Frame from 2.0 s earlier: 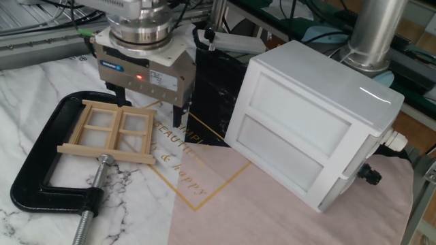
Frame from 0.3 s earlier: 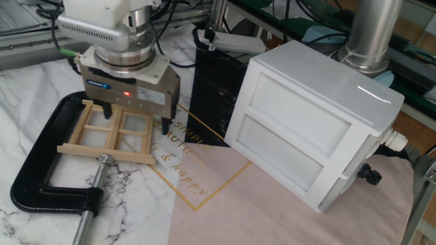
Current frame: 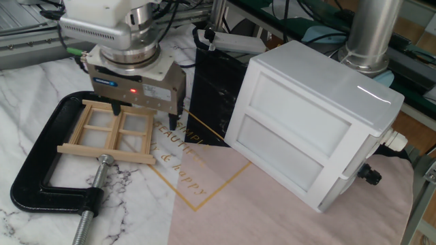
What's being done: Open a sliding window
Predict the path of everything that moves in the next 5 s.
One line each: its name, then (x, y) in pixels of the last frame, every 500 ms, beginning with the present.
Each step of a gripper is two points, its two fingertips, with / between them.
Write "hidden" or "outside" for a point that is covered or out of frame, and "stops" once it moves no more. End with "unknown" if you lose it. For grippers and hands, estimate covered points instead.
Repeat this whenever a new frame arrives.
gripper: (148, 118)/(140, 116) (153, 116)/(149, 115) (147, 121)/(144, 120) (139, 113)/(135, 112) (120, 118)/(116, 117) (114, 124)/(110, 123) (135, 115)/(131, 114) (147, 122)/(143, 121) (156, 122)/(152, 122) stops

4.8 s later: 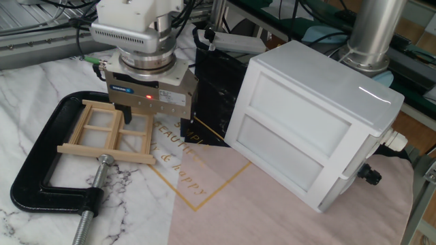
gripper: (157, 125)/(153, 124) (156, 125)/(153, 124) (158, 125)/(154, 124) (158, 126)/(154, 125) (157, 129)/(154, 128) (157, 131)/(154, 130) (157, 132)/(154, 131) (156, 134)/(153, 133) (156, 137)/(153, 136) (156, 140)/(152, 139) (154, 142)/(151, 141)

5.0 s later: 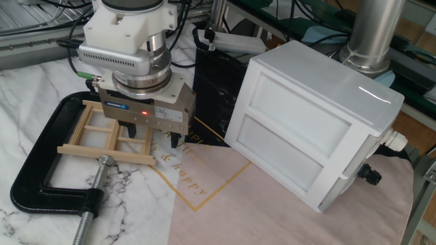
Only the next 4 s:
gripper: (154, 142)/(151, 141) (153, 144)/(149, 144) (151, 147)/(148, 146) (150, 150)/(147, 150) (150, 155)/(146, 154) (149, 155)/(146, 154) (152, 150)/(148, 148) (148, 145)/(144, 144) (109, 132)/(106, 129)

